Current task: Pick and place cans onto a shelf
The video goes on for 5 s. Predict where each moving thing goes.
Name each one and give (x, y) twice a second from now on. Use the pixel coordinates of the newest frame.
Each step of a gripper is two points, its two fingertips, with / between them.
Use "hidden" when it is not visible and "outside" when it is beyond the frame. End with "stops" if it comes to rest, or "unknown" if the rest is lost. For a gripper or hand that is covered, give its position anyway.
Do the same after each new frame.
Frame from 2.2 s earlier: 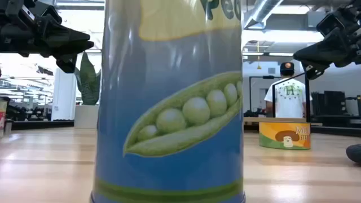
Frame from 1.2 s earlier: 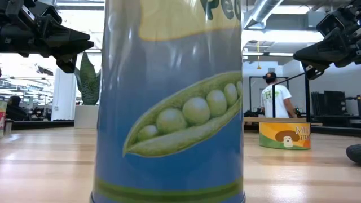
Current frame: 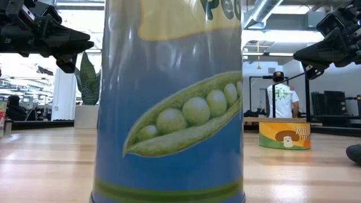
orange mushroom can: (285, 135) (285, 135) (285, 135) (285, 135) (285, 135) (285, 135) (285, 135) (285, 135) (278, 134) (269, 126) (269, 113)
robot's left gripper: (92, 45)/(89, 40) (92, 45)/(89, 40) (94, 43)/(92, 38) (95, 47)/(93, 42) (96, 49)/(95, 45) stops
robot's right gripper: (291, 57)/(287, 60) (288, 34)/(285, 38) (290, 17)/(286, 21) (294, 5)/(290, 9) (274, 5)/(270, 9) (250, 62)/(248, 64) (267, 119)/(263, 121) (266, 116)/(257, 123) (264, 131)/(255, 137) (247, 121)/(247, 121) (259, 105)/(259, 105)

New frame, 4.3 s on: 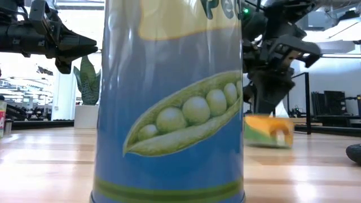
orange mushroom can: (269, 131) (269, 118) (270, 105) (264, 108) (258, 111) (257, 113) (258, 113) (258, 113) (258, 113) (260, 113) (262, 113)
robot's right gripper: (246, 124)/(244, 125) (257, 115)/(257, 115) (261, 100)/(261, 100) (254, 91)/(254, 91) (251, 103)/(251, 103) (254, 111)/(255, 110) (255, 108)/(256, 108) (243, 100)/(244, 100) (240, 112)/(240, 111) (247, 111)/(247, 110) (238, 105)/(238, 105)

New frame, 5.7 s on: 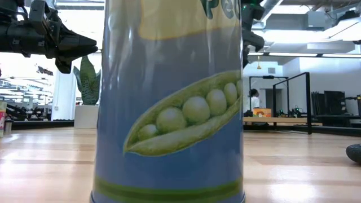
light blue salmon can: hidden hidden hidden hidden hidden hidden (243, 111) (247, 87) (259, 87) (267, 97) (272, 109)
robot's right gripper: (217, 92)/(215, 93) (215, 90)/(212, 91) (218, 101)/(212, 103) (220, 126)/(216, 125) (221, 135)/(219, 134) (225, 122)/(224, 122) (246, 112)/(246, 112) (248, 87)/(247, 87) (256, 88)/(256, 88) (265, 100)/(265, 100) (266, 109)/(266, 109)

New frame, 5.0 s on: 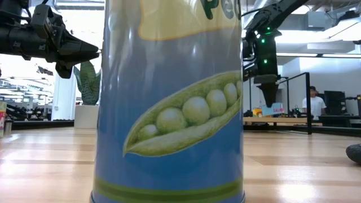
robot's left gripper: (97, 55)/(96, 51) (97, 55)/(96, 51) (97, 55)/(96, 51) (97, 55)/(96, 51) (98, 49)/(97, 44) (110, 33)/(110, 30) (120, 75)/(122, 76) (112, 97)/(115, 98) (129, 96)/(130, 96) (142, 82)/(142, 81) (129, 105)/(129, 105)
robot's right gripper: (266, 109)/(266, 109) (266, 109)/(266, 108) (268, 107)/(268, 106) (256, 99)/(257, 99) (252, 91)/(251, 92) stops

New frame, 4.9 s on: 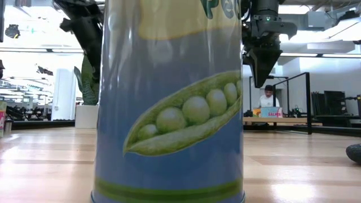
robot's left gripper: (123, 101)/(123, 101) (166, 100)/(166, 100) (116, 98)/(116, 98) (77, 110)/(77, 110) (126, 110)/(126, 110) (104, 111)/(104, 111) (105, 103)/(105, 103) (131, 71)/(131, 71) (149, 86)/(148, 86) (154, 92)/(152, 90) (151, 96)/(149, 94)
robot's right gripper: (253, 90)/(251, 91) (258, 90)/(256, 91) (245, 88)/(243, 89) (244, 88)/(242, 89) (247, 89)/(245, 90) (217, 82)/(215, 82) (216, 83)/(215, 82) (211, 82)/(210, 82) (212, 87)/(212, 87) (212, 87)/(210, 88) (210, 107)/(209, 107)

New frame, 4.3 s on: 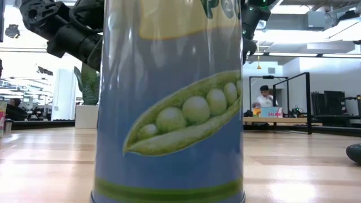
robot's left gripper: (155, 88)/(154, 87) (152, 95)/(150, 93) (151, 96)/(149, 94) (149, 99)/(147, 98) (146, 103)/(144, 103) stops
robot's right gripper: (213, 86)/(211, 87) (211, 102)/(209, 102) (211, 103)/(211, 103) (211, 77)/(211, 77) (207, 77)/(207, 77) (213, 81)/(214, 81) (216, 82)/(216, 82) (236, 91)/(237, 91) (228, 105)/(228, 105) (210, 105)/(210, 105) (197, 99)/(198, 98)

